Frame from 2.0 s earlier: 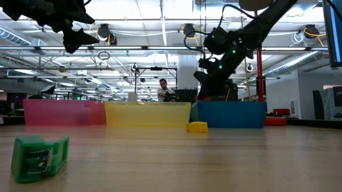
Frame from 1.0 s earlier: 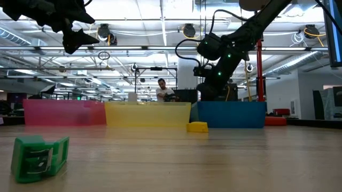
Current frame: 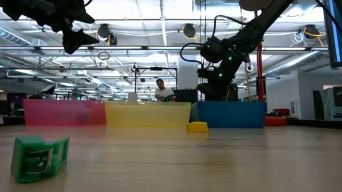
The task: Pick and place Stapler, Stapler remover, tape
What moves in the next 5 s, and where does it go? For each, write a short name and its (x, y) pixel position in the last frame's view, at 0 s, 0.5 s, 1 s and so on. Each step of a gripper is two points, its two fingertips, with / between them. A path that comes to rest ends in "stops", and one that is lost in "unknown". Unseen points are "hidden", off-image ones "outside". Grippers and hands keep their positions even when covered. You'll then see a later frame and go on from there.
robot's left gripper: (99, 42)/(95, 23) (99, 42)/(95, 23) (99, 42)/(95, 23) (99, 42)/(95, 23) (61, 61)/(58, 37) outside/(4, 76) outside/(5, 92) outside outside outside/(10, 95) outside/(14, 80)
robot's right gripper: (205, 106)/(206, 105) (200, 105)/(204, 104) (199, 109)/(203, 109) (199, 105)/(199, 105) (201, 65)/(201, 65) (227, 41)/(227, 41) (235, 46)/(235, 46) (235, 45)/(235, 45) (235, 45)/(235, 45) (245, 44)/(245, 44) (224, 38)/(224, 38)

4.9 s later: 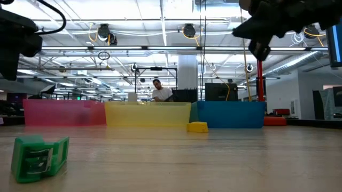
small yellow stapler: (197, 127) (197, 127) (197, 127) (197, 127) (197, 127) (198, 127) (199, 126) (179, 81) (158, 36) (141, 1) (141, 4)
robot's left gripper: outside/(11, 83) (1, 91)/(18, 79) (11, 91)/(27, 78) (13, 90)/(29, 78) (16, 90)/(32, 78) (19, 90)/(34, 77) (19, 89)/(34, 77) (67, 55)/(73, 31) (111, 26)/(113, 0) (132, 16)/outside (146, 16)/outside
robot's right gripper: (232, 34)/(232, 34) (207, 74)/(207, 74) (203, 92)/(205, 101) (190, 98)/(193, 107) (199, 117)/(201, 122) (192, 128)/(195, 133) (199, 136)/(201, 138) (176, 88)/(177, 90) (145, 2)/(145, 7) outside outside/(138, 3)

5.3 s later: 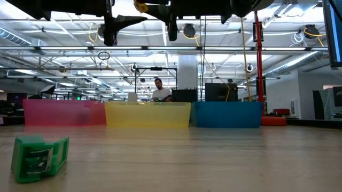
small yellow stapler: (141, 6) (142, 3) (142, 6) (127, 31) (105, 65) hidden hidden hidden hidden hidden hidden
robot's left gripper: (147, 17)/outside (148, 6)/(148, 1) (148, 7)/(148, 2) (142, 23)/(142, 19) (80, 90)/(82, 89) (64, 111)/(68, 111) (65, 117)/(71, 117) (65, 114)/(77, 112) (97, 76)/(104, 67) (113, 49)/(117, 36) (112, 47)/(116, 35)
robot's right gripper: outside/(138, 4) outside/(138, 3) outside/(138, 8) (139, 3)/(141, 17) (140, 7)/(143, 20) (142, 10)/(144, 22) (142, 11)/(145, 23) (143, 1)/(143, 14) (246, 56)/(249, 72) outside outside

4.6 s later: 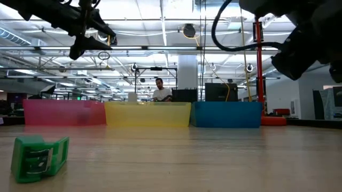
small yellow stapler: hidden hidden hidden hidden hidden hidden hidden hidden hidden (203, 15) (184, 10)
robot's left gripper: (113, 49)/(117, 37) (112, 47)/(116, 34) (113, 46)/(116, 35) (113, 46)/(115, 35) (113, 46)/(115, 35) (113, 46)/(115, 36) (113, 46)/(115, 36) (113, 47)/(115, 37) (113, 47)/(115, 37) (112, 41)/(112, 28) (116, 12)/outside
robot's right gripper: outside outside outside outside outside outside outside outside outside (238, 48)/(244, 54) (175, 14)/(176, 21)

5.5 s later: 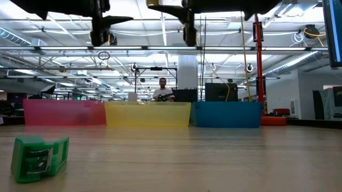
small yellow stapler: (153, 2) (147, 5) (142, 7) (140, 9) hidden hidden (139, 4) (139, 8) (139, 9) (138, 8) (129, 22)
robot's left gripper: (132, 18)/outside (142, 15)/outside (142, 1)/outside (142, 9)/outside (143, 17)/outside (144, 14)/outside (143, 10)/outside (144, 14)/outside (149, 18)/(148, 1) (148, 10)/(147, 3) (142, 20)/(142, 14)
robot's right gripper: outside/(149, 5) outside (136, 3)/(137, 10) (135, 3)/(137, 10) (135, 1)/(136, 8) outside (135, 1)/(136, 8) (136, 4)/(137, 11) (135, 4)/(137, 11) (135, 1)/(137, 14) (139, 10)/(145, 32)

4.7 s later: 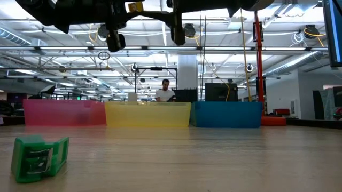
small yellow stapler: (136, 7) (125, 31) (79, 88) hidden hidden hidden hidden hidden hidden hidden hidden
robot's left gripper: (146, 9)/(145, 2) (135, 31)/(136, 25) (85, 88)/(89, 87) (78, 98)/(82, 98) (82, 108)/(85, 108) (84, 107)/(88, 107) (87, 106)/(97, 104) (97, 70)/(104, 64) (103, 45)/(107, 34) (105, 36)/(108, 23) (105, 34)/(107, 21)
robot's right gripper: outside/(137, 12) (144, 22)/(150, 43) (142, 19)/(148, 40) (141, 16)/(146, 36) (140, 19)/(146, 38) (140, 19)/(146, 38) (140, 16)/(146, 36) outside/(158, 10) outside outside outside

